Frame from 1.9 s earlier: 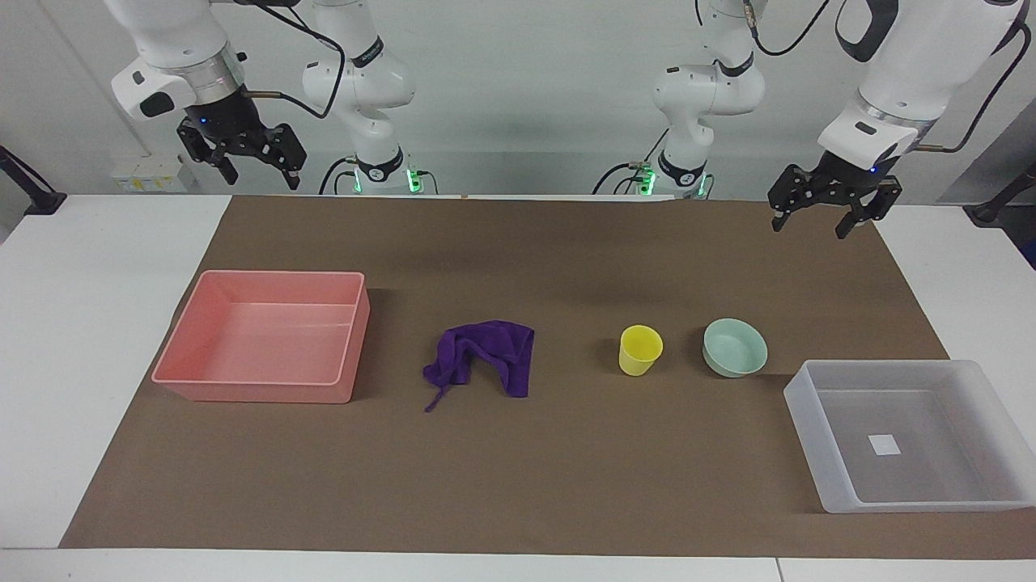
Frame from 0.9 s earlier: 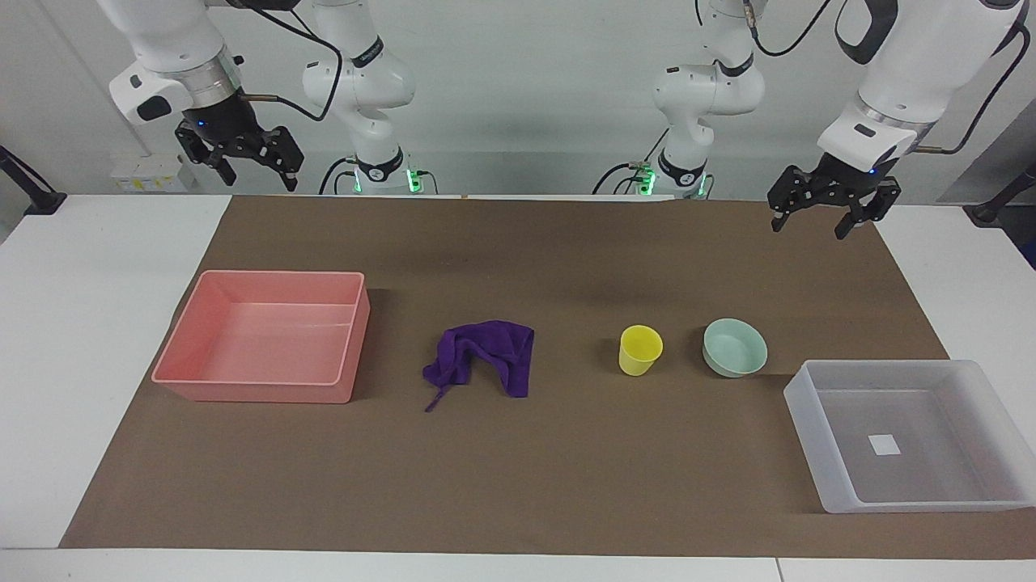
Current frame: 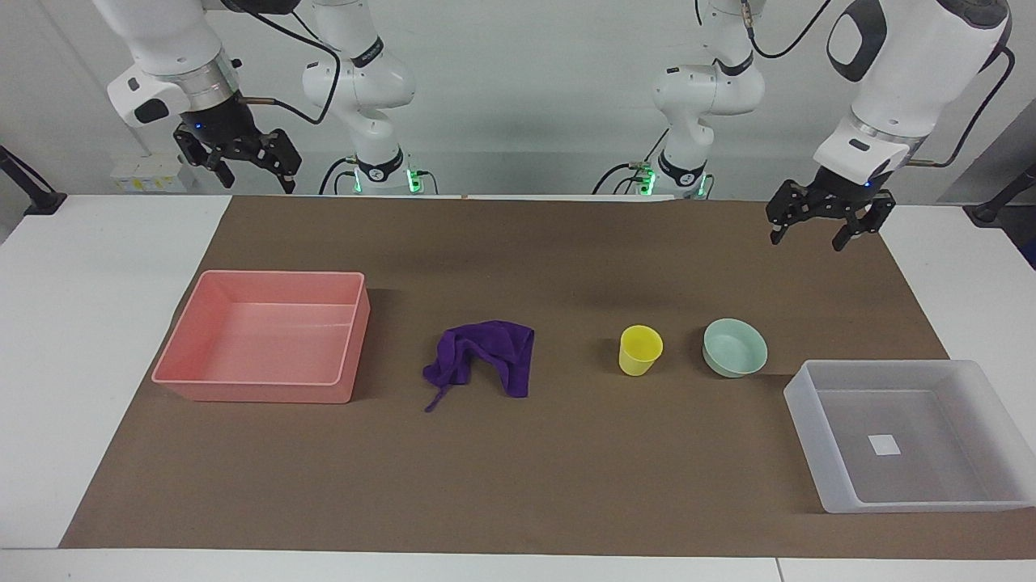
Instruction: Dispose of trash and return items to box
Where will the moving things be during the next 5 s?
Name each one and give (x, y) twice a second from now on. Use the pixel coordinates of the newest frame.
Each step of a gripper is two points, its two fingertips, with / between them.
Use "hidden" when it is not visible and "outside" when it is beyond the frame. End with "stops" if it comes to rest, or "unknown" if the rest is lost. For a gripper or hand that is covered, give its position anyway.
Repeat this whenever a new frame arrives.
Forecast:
purple cloth: (482, 357) (482, 357) (482, 357) (482, 357) (482, 357) (482, 357) (482, 357) (484, 355) (470, 342) (447, 314) (441, 296)
pale green bowl: (735, 348) (735, 348) (735, 348) (735, 348) (735, 348) (735, 348) (758, 353) (777, 350) (816, 352) (880, 368) (917, 384)
robot's left gripper: (781, 252)/(837, 256) (776, 280)/(830, 284) (763, 322)/(814, 324) (759, 349)/(805, 350) (745, 357)/(786, 356) (755, 357)/(765, 357) (782, 359)/(783, 359) (803, 353)/(805, 353) (838, 352)/(839, 352) (913, 362)/(914, 362) (964, 395)/(966, 395)
robot's right gripper: (234, 184)/(290, 189) (240, 190)/(295, 195) (243, 208)/(299, 212) (296, 260)/(352, 262) (387, 324)/(438, 323) (434, 341)/(480, 339) (443, 354)/(486, 352) (465, 351)/(477, 351) (453, 333)/(458, 333) (434, 293)/(439, 293) (413, 266)/(419, 267)

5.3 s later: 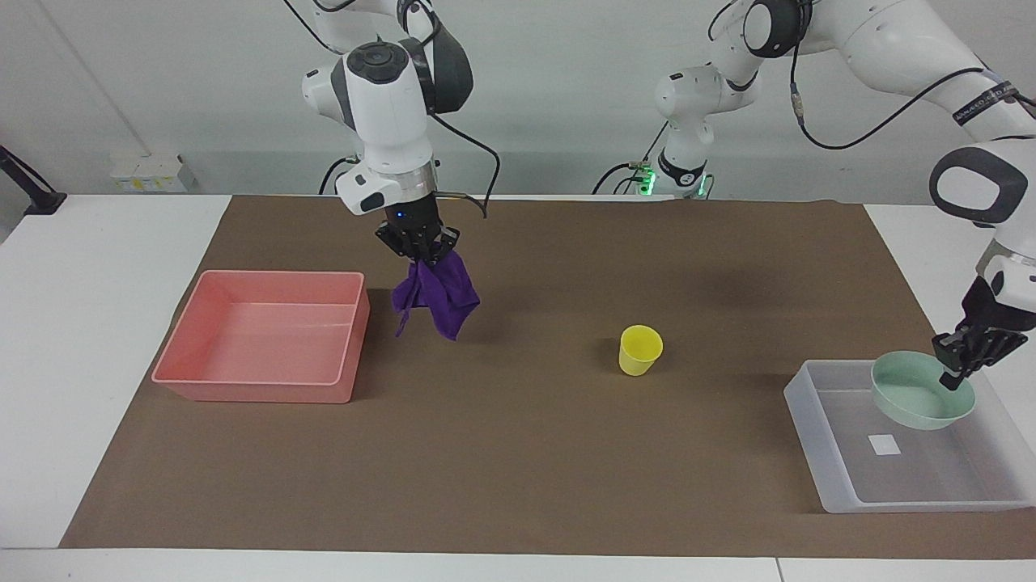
purple cloth: (437, 293) (291, 291) (275, 304) (278, 311) (284, 323) (295, 337) (300, 344) stops
pale green bowl: (923, 390) (939, 427) (912, 434) (891, 431) stops
yellow cup: (639, 349) (639, 349) (639, 349) (639, 349) (639, 349) (639, 349) (639, 349) (639, 349) (645, 353) (651, 357) (758, 385)
robot's left gripper: (977, 413)/(978, 413) (966, 419)/(968, 419) (935, 430)/(936, 429) (919, 427)/(926, 425) (913, 418)/(957, 408) (799, 372)/(853, 375) (699, 358)/(750, 368) (642, 345)/(688, 353) (639, 351)/(673, 356) (685, 368)/(687, 368) (823, 391)/(825, 391)
robot's right gripper: (370, 263)/(375, 264) (274, 272)/(280, 272) (256, 288)/(261, 288) (260, 291)/(265, 291) (267, 309)/(272, 309) (281, 326)/(286, 326) (267, 331)/(298, 332) (273, 318)/(320, 322) (264, 282)/(314, 288) (229, 214)/(284, 222) (218, 186)/(275, 193)

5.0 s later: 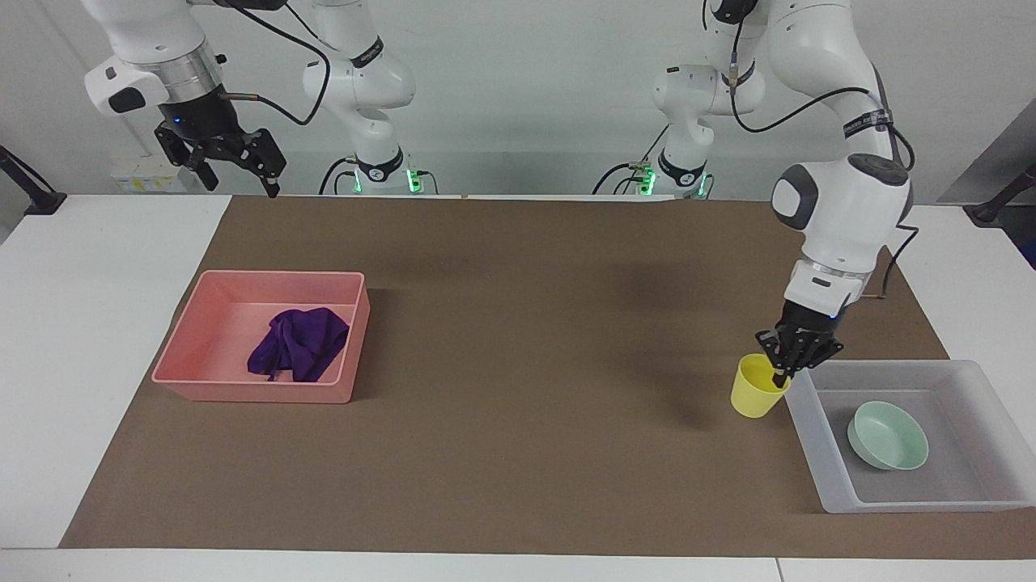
yellow cup: (758, 385) (853, 401) (911, 422) (904, 422) stops
robot's left gripper: (823, 391)/(825, 391) (926, 403)/(927, 403) (934, 416)/(935, 416) (918, 419)/(932, 415) (906, 402)/(944, 398) (817, 350)/(874, 358) (788, 298)/(849, 310) (773, 265)/(836, 277) (772, 240)/(832, 251) stops

